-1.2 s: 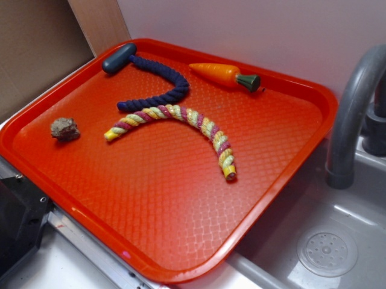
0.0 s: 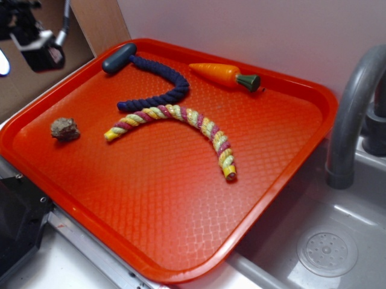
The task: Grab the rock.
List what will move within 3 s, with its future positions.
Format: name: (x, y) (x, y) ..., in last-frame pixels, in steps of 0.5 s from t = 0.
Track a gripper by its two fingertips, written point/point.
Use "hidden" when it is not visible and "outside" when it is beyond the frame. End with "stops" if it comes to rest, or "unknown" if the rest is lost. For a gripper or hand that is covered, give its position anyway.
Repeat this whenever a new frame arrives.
brown rock: (65, 129) (65, 129) (65, 129) (65, 129) (67, 130) (66, 118) (64, 107)
robot's right gripper: (6, 66)/(51, 59) (26, 87)/(71, 84) (46, 112)/(89, 114) (53, 125)/(95, 129) (56, 119)/(91, 122) (60, 122)/(82, 124) (74, 67)/(95, 68)

